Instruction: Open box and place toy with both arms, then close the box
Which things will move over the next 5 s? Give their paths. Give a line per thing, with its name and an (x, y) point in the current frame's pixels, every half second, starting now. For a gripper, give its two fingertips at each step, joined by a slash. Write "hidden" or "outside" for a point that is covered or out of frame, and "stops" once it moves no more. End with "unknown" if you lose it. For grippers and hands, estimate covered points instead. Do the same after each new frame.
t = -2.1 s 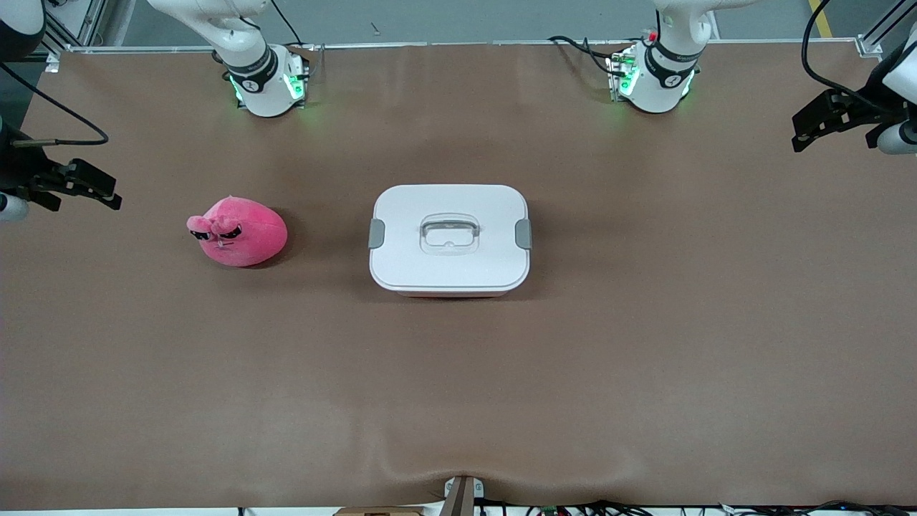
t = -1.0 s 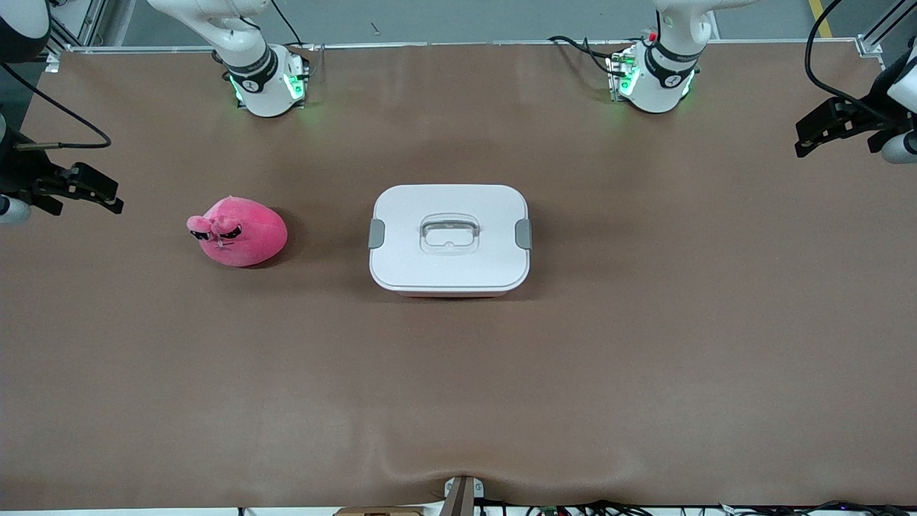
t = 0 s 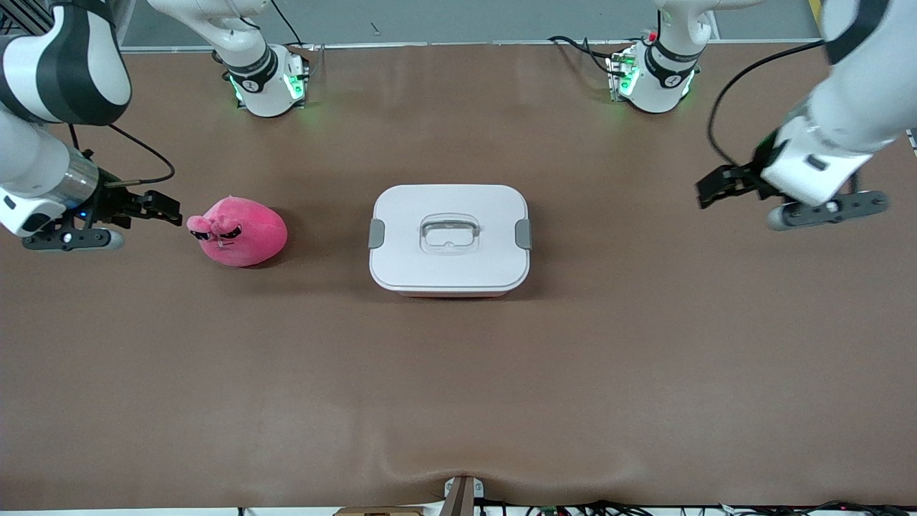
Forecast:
pink plush toy: (239, 232) (239, 232) (239, 232) (239, 232) (239, 232) (239, 234) (236, 251) (220, 249) (244, 230) (283, 226) (322, 222)
white box lid with handle: (450, 238) (450, 238) (450, 238) (450, 238) (450, 238) (450, 238) (450, 238) (450, 237) (458, 234) (525, 242) (593, 249)
robot's left gripper: (700, 204)/(754, 196) (579, 215)/(623, 193) (498, 224)/(528, 191) (459, 232)/(474, 195) (445, 240)/(449, 205) (446, 238)/(446, 215) (446, 230)/(446, 225) (446, 230)/(446, 228) (448, 223)/(448, 220) (495, 214)/(496, 211) (592, 242)/(592, 239)
robot's right gripper: (131, 223)/(178, 220) (159, 218)/(200, 214) (182, 221)/(221, 217) (194, 220)/(225, 217) (203, 220)/(229, 217) (214, 221)/(223, 220) (203, 223)/(205, 222) (189, 225)/(191, 225) (197, 213)/(199, 212) (243, 206)/(245, 204) (302, 191)/(304, 189)

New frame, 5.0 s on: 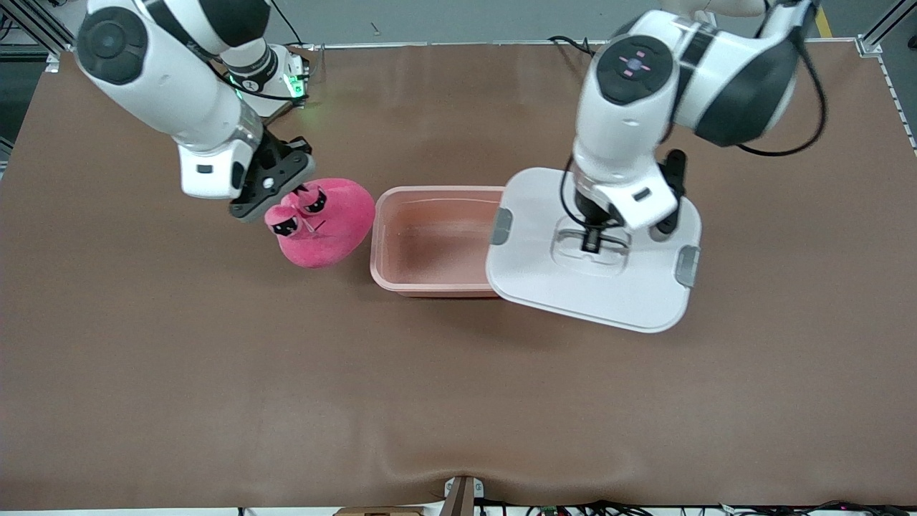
pink plush toy: (322, 222) (376, 211) (398, 233) (396, 232) (402, 233) (427, 237) (452, 241) (467, 244) (467, 244) (467, 244) hidden
white box lid with handle: (593, 249) (664, 272) (692, 280) (685, 276) (678, 272) (677, 272) (675, 272) (656, 269) (604, 262) (547, 258) (513, 258)
robot's left gripper: (592, 242)/(592, 239) (664, 268)/(665, 264) (693, 276)/(694, 273) (685, 272)/(686, 268) (679, 268)/(680, 264) (679, 268)/(680, 264) (679, 268)/(680, 265) (671, 266)/(672, 262) (608, 258)/(609, 254) (543, 250)/(543, 247) (504, 250)/(504, 247)
robot's right gripper: (302, 191)/(304, 189) (351, 185)/(352, 183) (376, 196)/(377, 194) (380, 202)/(380, 200) (383, 208)/(383, 206) (385, 211)/(385, 209) (383, 223)/(382, 199) (349, 246)/(353, 200) (271, 245)/(293, 199) (168, 267)/(205, 225) (105, 257)/(155, 232)

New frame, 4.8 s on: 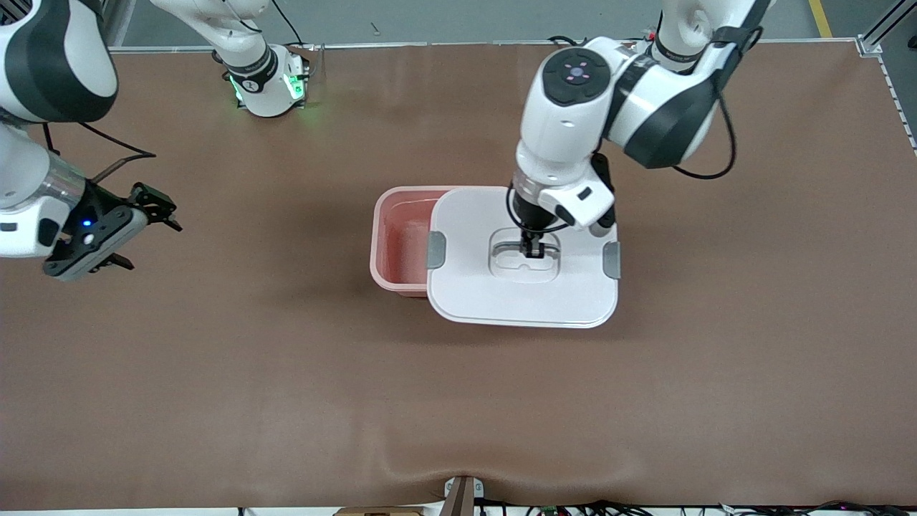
white box lid with handle: (523, 257) (499, 260) (477, 262) (465, 253) (454, 244) (451, 242) stops
robot's left gripper: (524, 250)/(524, 247) (489, 256)/(489, 253) (471, 253)/(471, 250) (458, 242)/(458, 240) (448, 233)/(448, 231) (446, 232)/(446, 229) (441, 227)/(441, 225) (444, 227)/(444, 225) (445, 226)/(445, 224) (451, 228)/(451, 225) (459, 225)/(459, 201)
robot's right gripper: (132, 264)/(176, 228) (86, 237)/(140, 227) (70, 220)/(123, 222) (67, 217)/(120, 221) (53, 217)/(108, 220) stops

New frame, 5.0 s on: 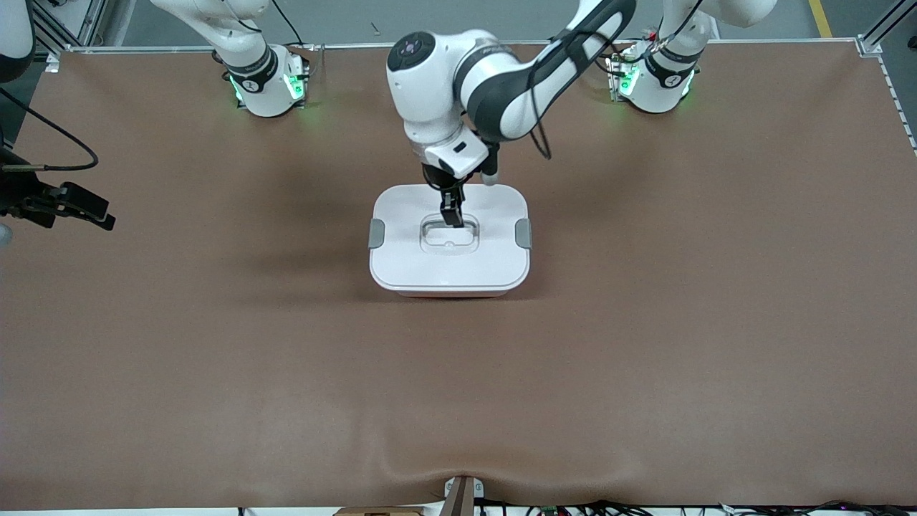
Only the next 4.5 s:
robot's left gripper: (459, 225)/(459, 201) (529, 205)/(542, 161) (632, 216)/(664, 174) (760, 218)/(818, 193) (827, 191)/(894, 184) (769, 161)/(833, 160) (766, 149)/(830, 147) (768, 151)/(832, 149) stops
robot's right gripper: (55, 222)/(110, 224) (43, 222)/(99, 225) (28, 220)/(85, 222) (27, 218)/(85, 221) (36, 220)/(93, 221) (30, 219)/(88, 220) (23, 218)/(81, 220) stops

